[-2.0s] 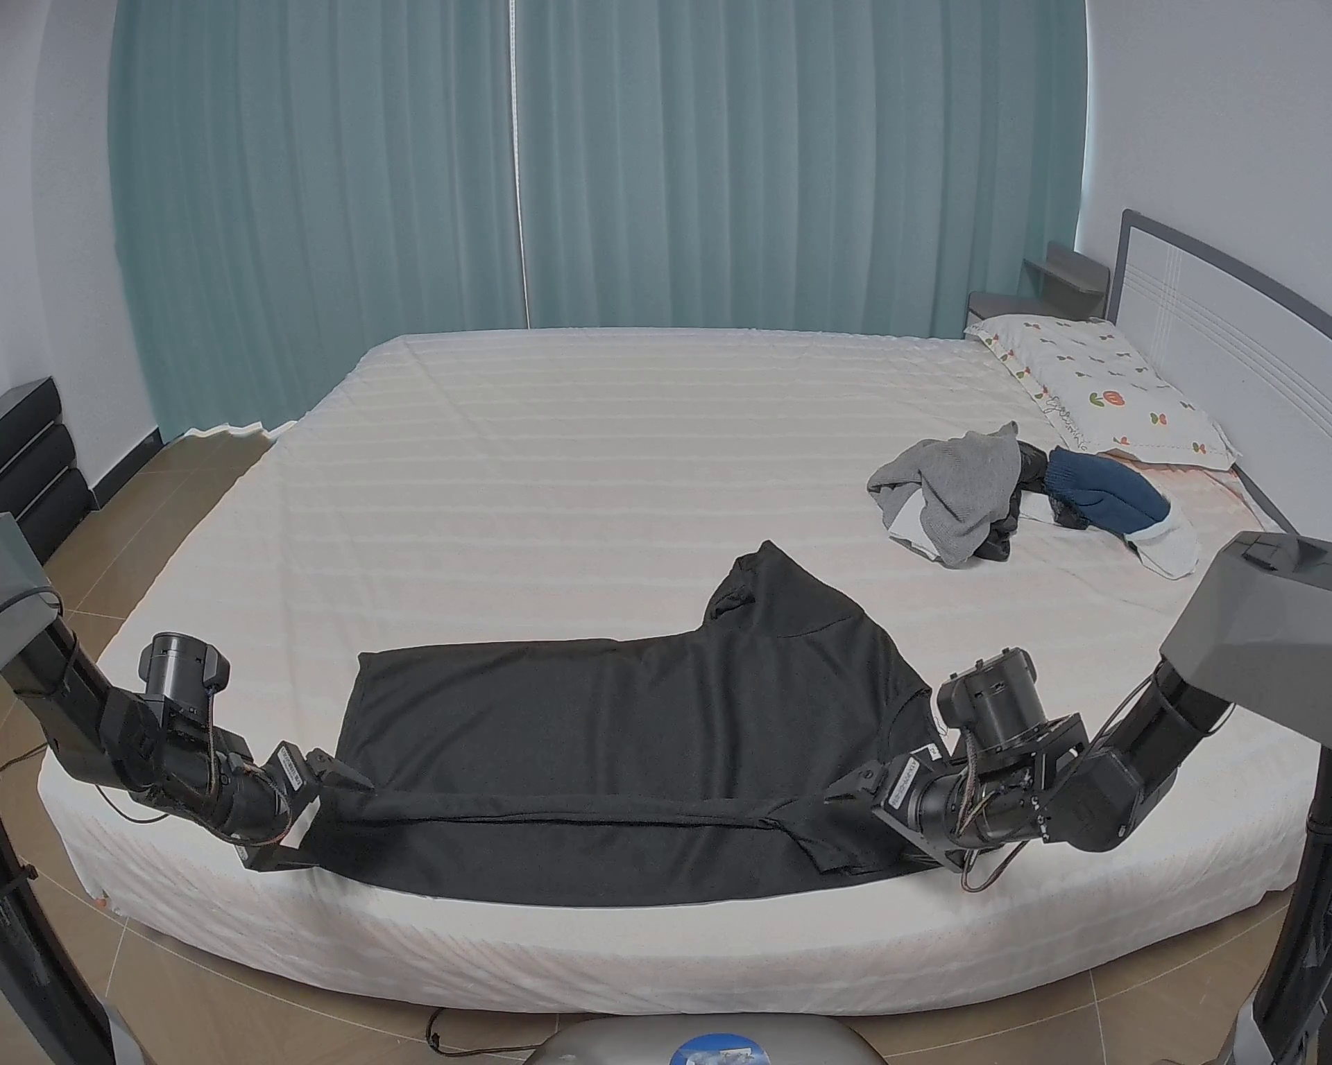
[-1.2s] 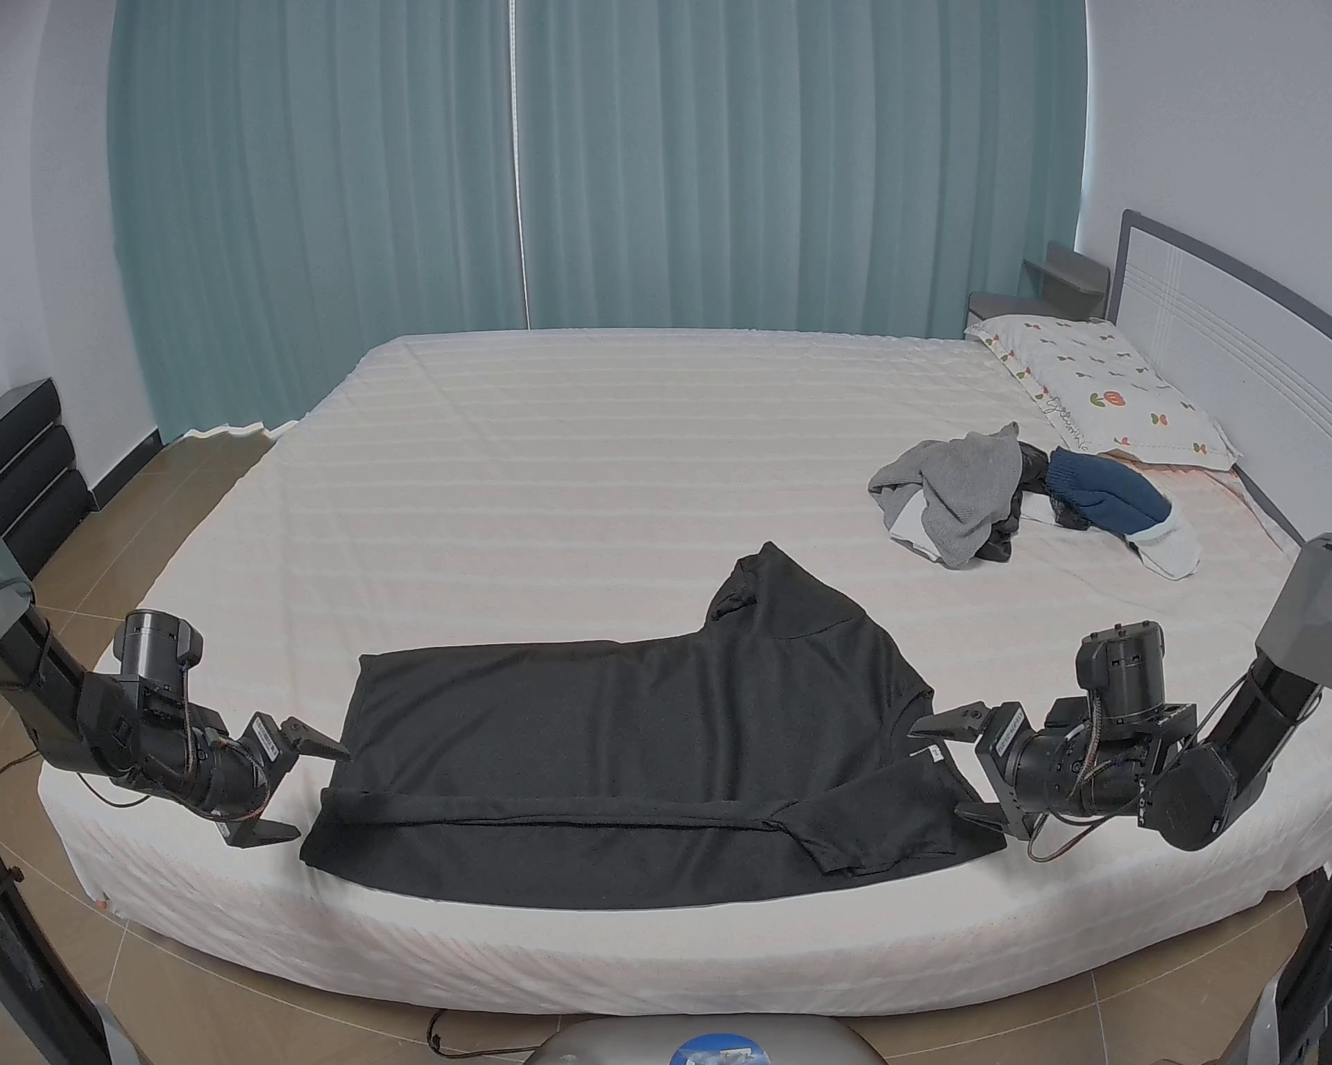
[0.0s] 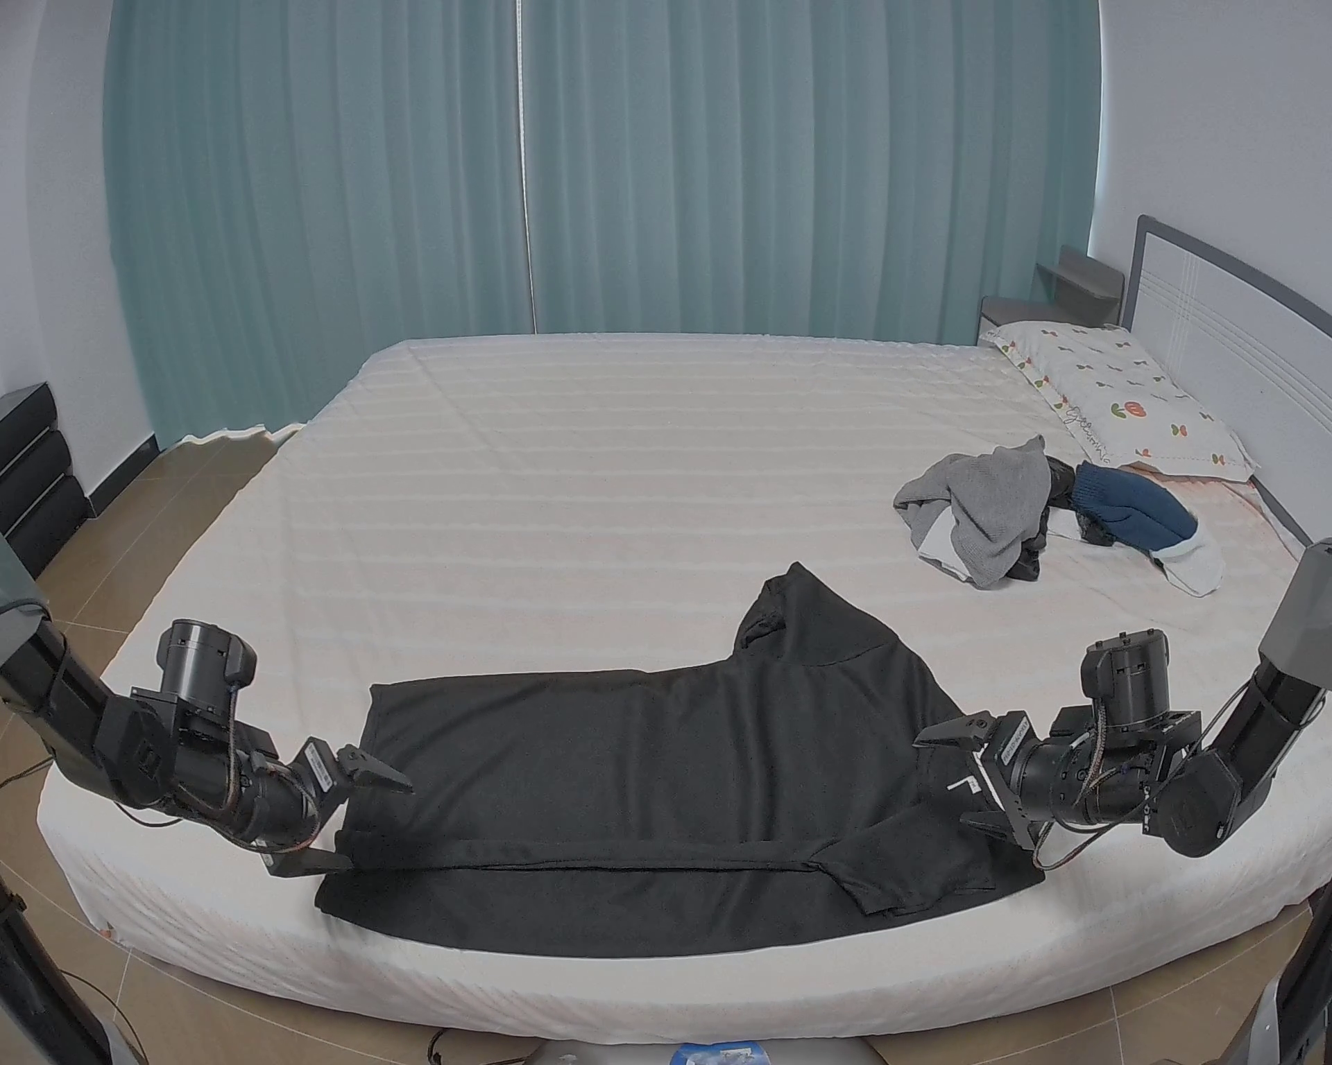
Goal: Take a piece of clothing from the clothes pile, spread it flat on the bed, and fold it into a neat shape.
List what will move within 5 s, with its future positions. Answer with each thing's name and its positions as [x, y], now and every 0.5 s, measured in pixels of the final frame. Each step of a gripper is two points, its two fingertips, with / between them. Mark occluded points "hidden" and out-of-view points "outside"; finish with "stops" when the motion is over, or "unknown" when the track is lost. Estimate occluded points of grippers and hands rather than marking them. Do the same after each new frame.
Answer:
robot's left gripper: [360, 867]/[420, 795] [397, 884]/[472, 826] [396, 833]/[463, 767] [361, 784]/[411, 705] [335, 793]/[392, 728] [351, 805]/[413, 747] [356, 814]/[419, 759] [382, 803]/[391, 797] [367, 800]/[371, 797] [353, 800]/[357, 796] [352, 799]/[356, 795]
robot's right gripper: [923, 731]/[965, 807] [921, 733]/[964, 808] [920, 732]/[963, 807] [919, 733]/[962, 808] [923, 735]/[966, 810] [926, 736]/[969, 810] [925, 736]/[968, 811] [924, 738]/[967, 812] [934, 717]/[977, 787] [932, 744]/[989, 782] [921, 757]/[977, 787]

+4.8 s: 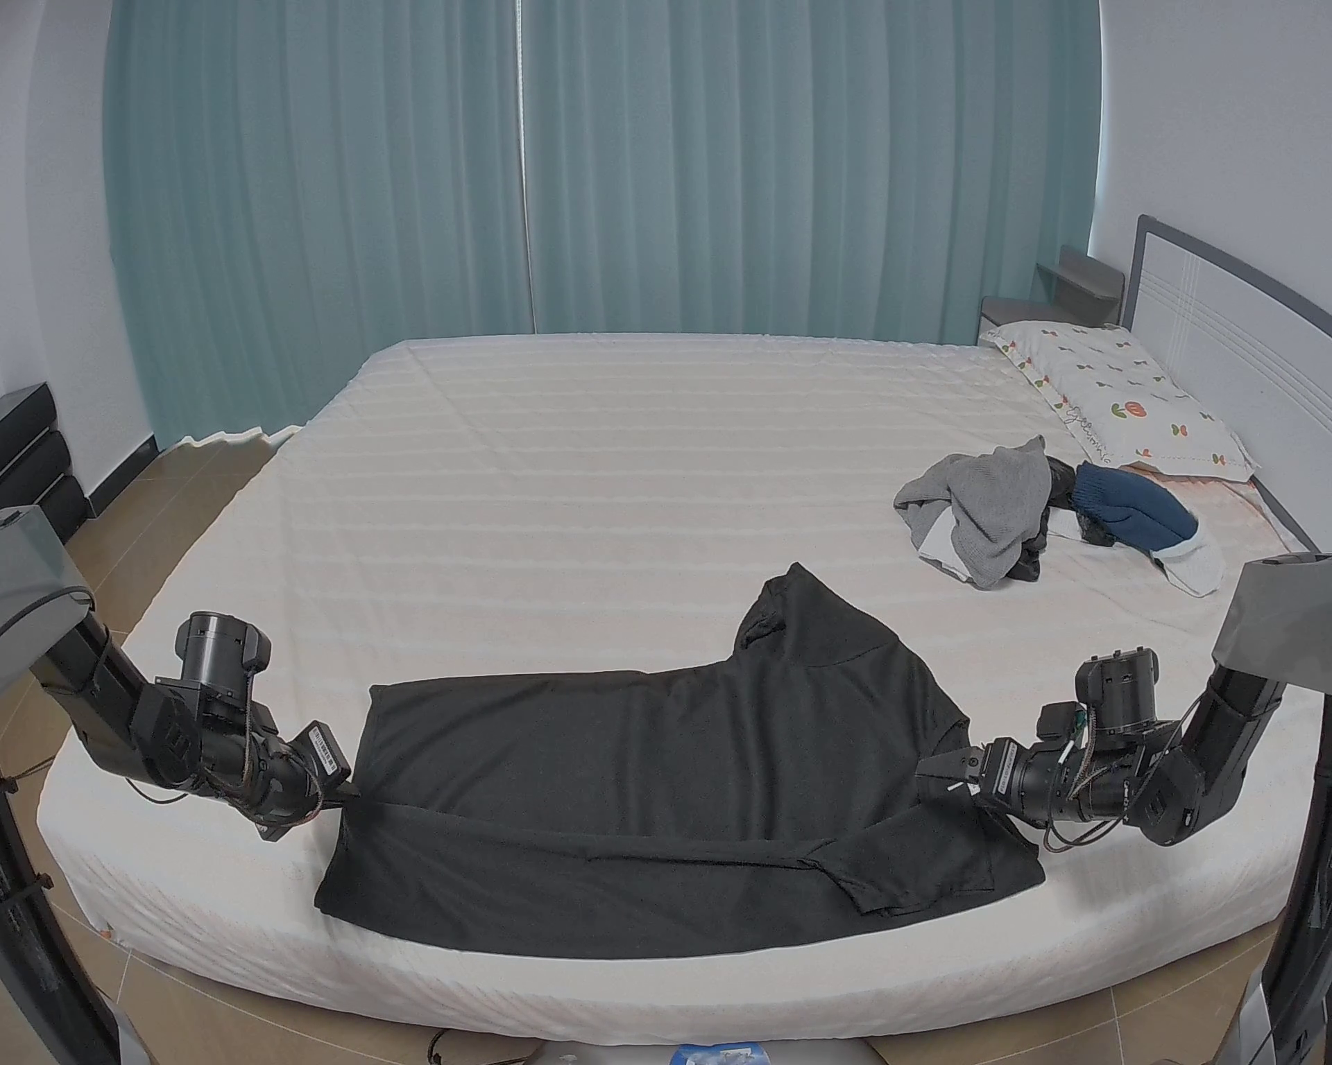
robot's left gripper: [352, 799]/[356, 795] [352, 800]/[356, 796] [352, 810]/[356, 806] [330, 833]/[334, 830] [315, 854]/[320, 851] [303, 879]/[308, 876] [300, 897]/[304, 895] [302, 887]/[307, 885] [320, 867]/[325, 865] [341, 856]/[346, 853] [318, 875]/[380, 836]
robot's right gripper: [923, 759]/[979, 790] [929, 776]/[968, 794] [963, 777]/[966, 779] [992, 767]/[994, 768] [1029, 770]/[1031, 772] [1052, 786]/[1055, 787] [1066, 812]/[1068, 813] [1059, 804]/[1061, 805] [1021, 775]/[1024, 777] [993, 773]/[995, 774] [961, 764]/[1006, 794]

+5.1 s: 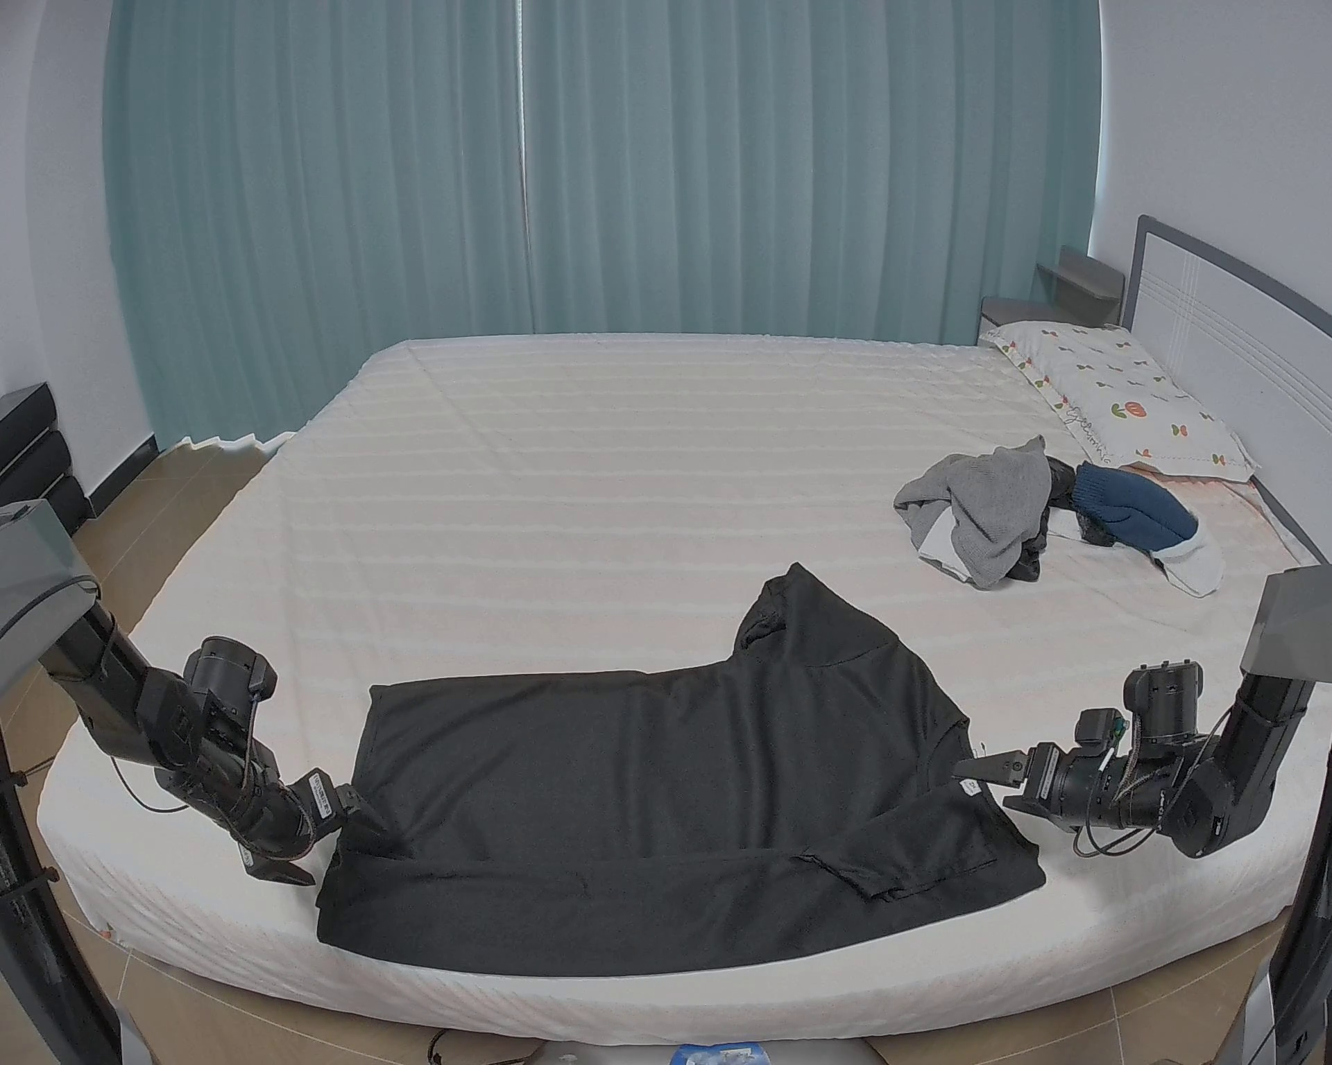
robot's left gripper: [313, 880]/[385, 834] [315, 869]/[380, 809] [316, 867]/[380, 803] [311, 811]/[372, 746] [335, 728]/[391, 664] [350, 695]/[402, 640] [358, 720]/[412, 670] [381, 708]/[391, 699] [369, 687]/[372, 684] [362, 679]/[364, 675] [359, 682]/[362, 678]
robot's right gripper: [962, 756]/[1009, 788] [974, 724]/[1007, 777] [972, 739]/[1006, 793] [973, 740]/[1005, 795] [971, 744]/[1003, 800] [964, 759]/[997, 814] [962, 762]/[995, 817] [962, 757]/[995, 812] [948, 675]/[988, 730] [887, 602]/[945, 643] [853, 605]/[911, 638]

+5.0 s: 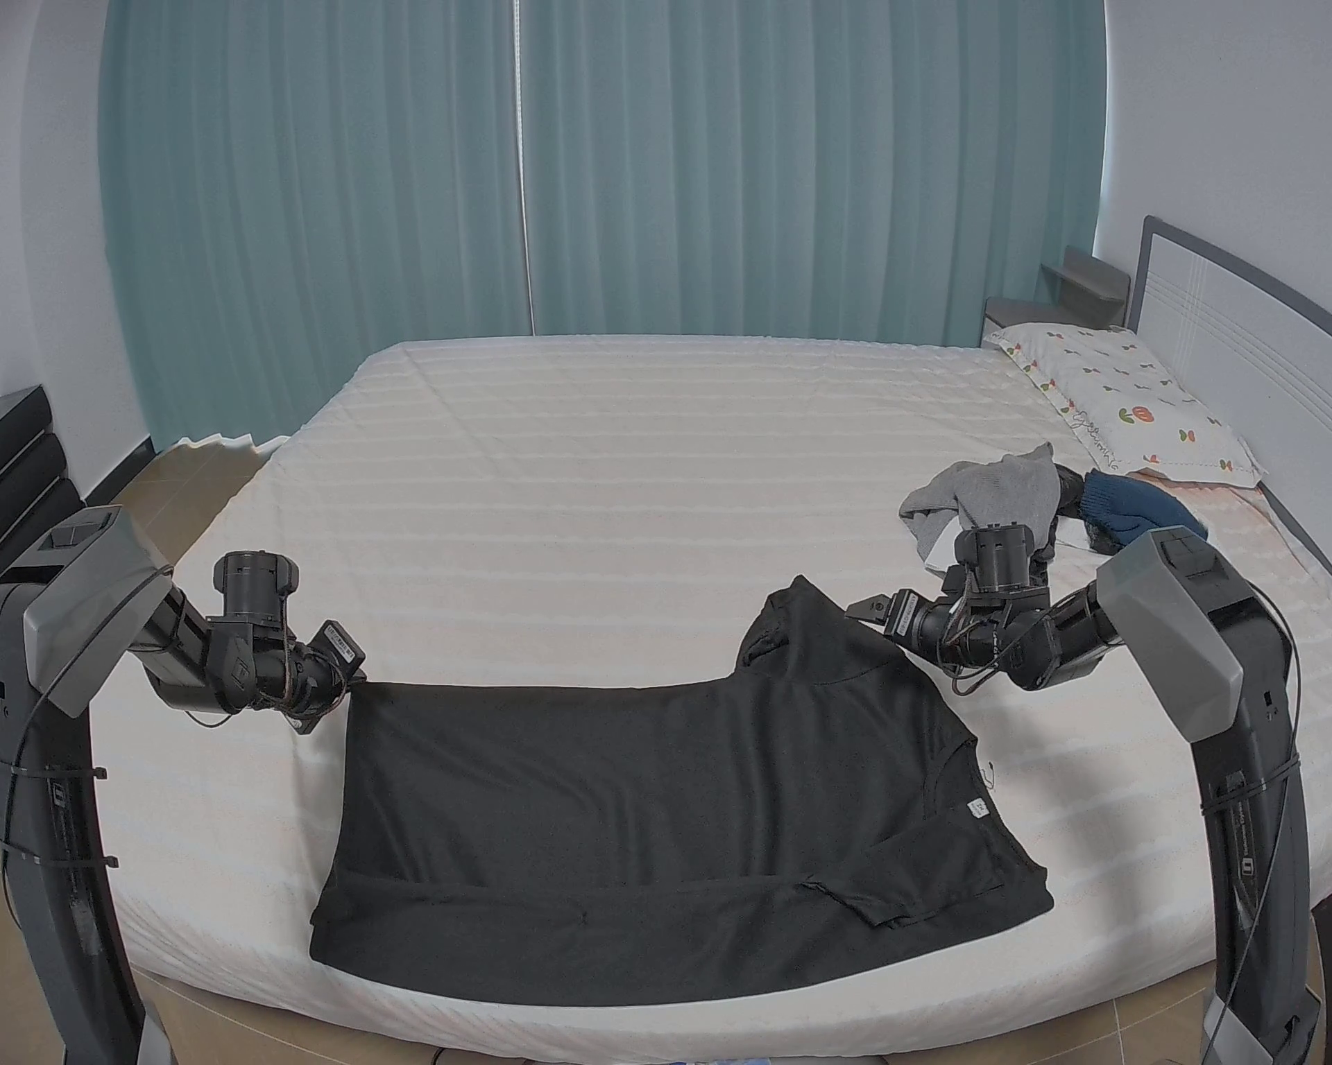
black T-shirt: [685, 820] [685, 820] [683, 813] [677, 807] [672, 801] [668, 797] [670, 798] [671, 800] [672, 814] [676, 842] [681, 856]
robot's left gripper: [359, 682]/[362, 678] [359, 681]/[362, 677] [349, 669]/[351, 665] [328, 649]/[330, 645] [322, 652]/[325, 648] [318, 656]/[321, 653] [323, 677]/[327, 674] [330, 646]/[334, 642] [328, 684]/[331, 681] [330, 762]/[334, 759] [326, 820]/[330, 818]
robot's right gripper: [853, 605]/[911, 638] [878, 623]/[884, 627] [900, 604]/[903, 607] [919, 564]/[921, 567] [923, 580]/[926, 582] [934, 587]/[937, 589] [951, 603]/[953, 606] [959, 579]/[961, 582] [960, 622]/[963, 625] [970, 704]/[973, 706] [987, 748]/[990, 749]

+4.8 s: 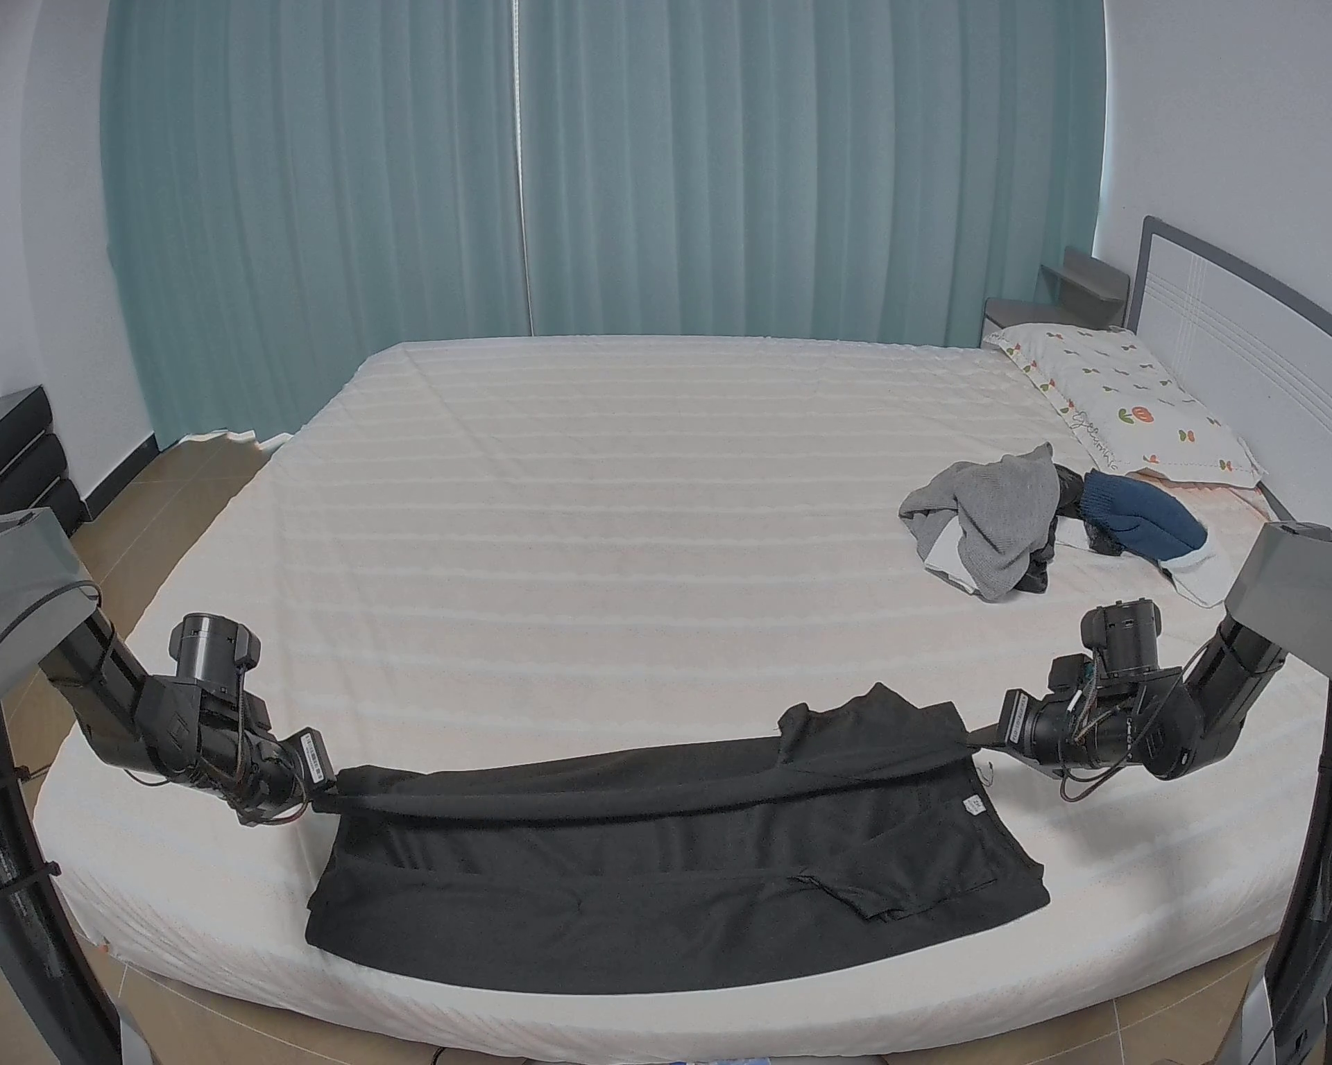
robot's left gripper: [329, 801]/[333, 799] [318, 838]/[323, 836] [321, 866]/[325, 865] [291, 877]/[370, 858] [299, 826]/[371, 786] [344, 816]/[376, 796] [334, 793]/[338, 789] [337, 796]/[340, 793] [338, 798]/[341, 794] [314, 820]/[368, 770] [319, 831]/[378, 773]
robot's right gripper: [977, 734]/[980, 735] [998, 762]/[1001, 764] [994, 790]/[997, 791] [959, 770]/[1016, 793] [952, 697]/[999, 747] [952, 683]/[992, 744] [958, 680]/[996, 740] [944, 691]/[978, 738] [956, 710]/[959, 713] [945, 667]/[985, 722] [905, 725]/[965, 749]

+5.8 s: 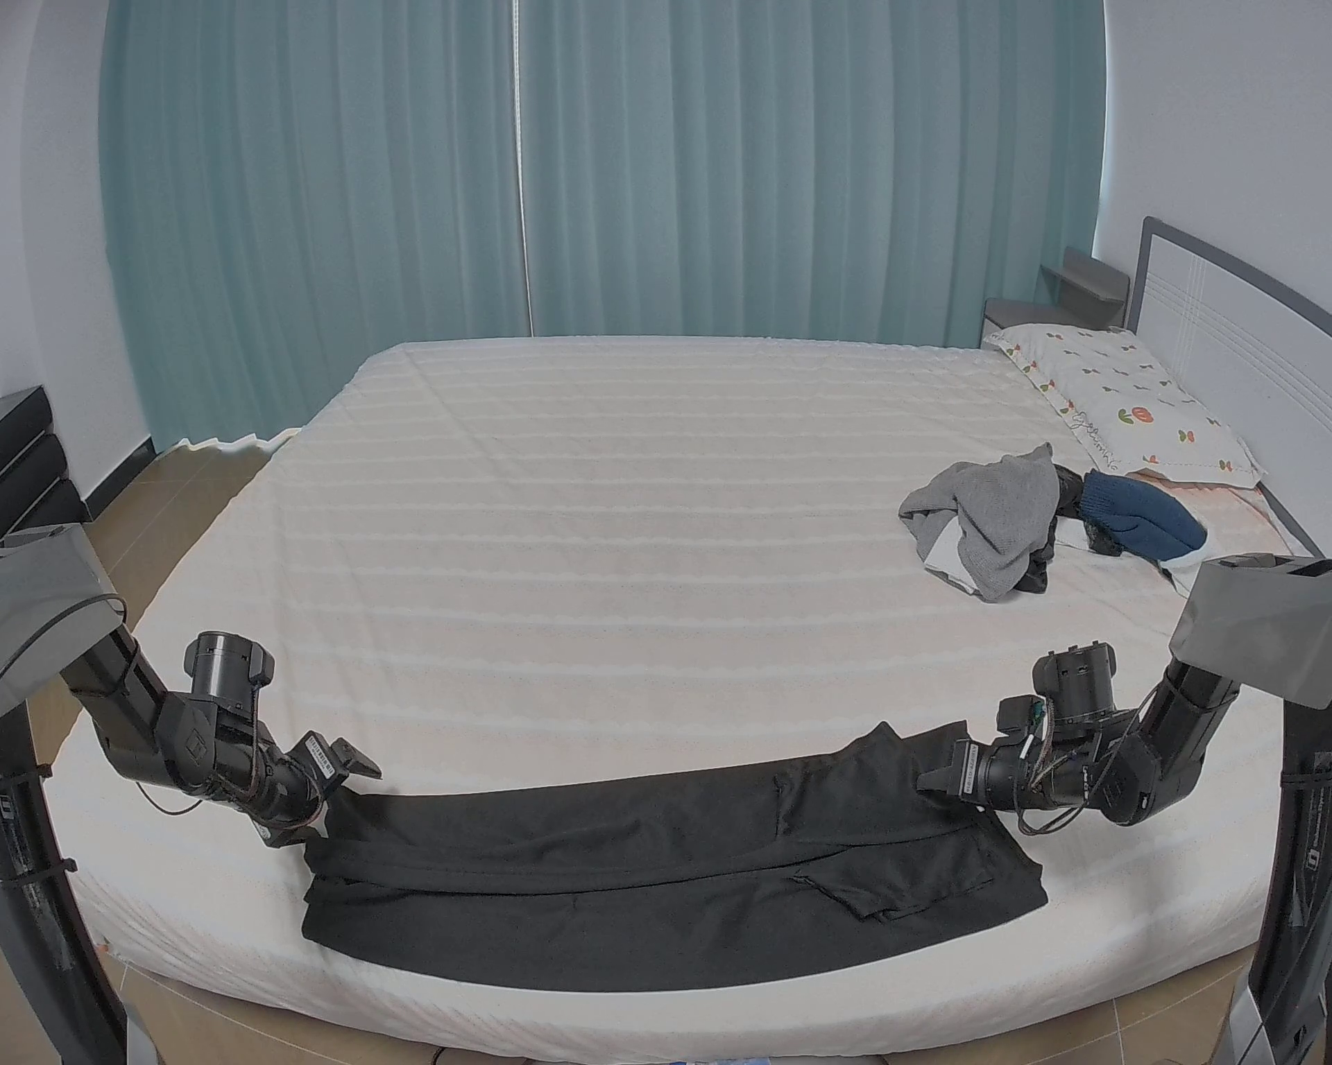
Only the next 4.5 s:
robot's left gripper: [318, 833]/[377, 775] [317, 833]/[376, 775] [303, 823]/[360, 762] [291, 866]/[352, 807] [327, 833]/[330, 830] [309, 794]/[313, 791] [306, 769]/[309, 765] [307, 769]/[310, 765] [306, 769]/[309, 765] [305, 758]/[308, 754]
robot's right gripper: [929, 770]/[932, 771] [950, 783]/[953, 784] [929, 769]/[978, 792] [944, 733]/[990, 793] [937, 736]/[989, 794] [917, 751]/[970, 814] [909, 754]/[965, 817] [893, 763]/[951, 829] [902, 775]/[936, 815] [922, 766]/[925, 769]

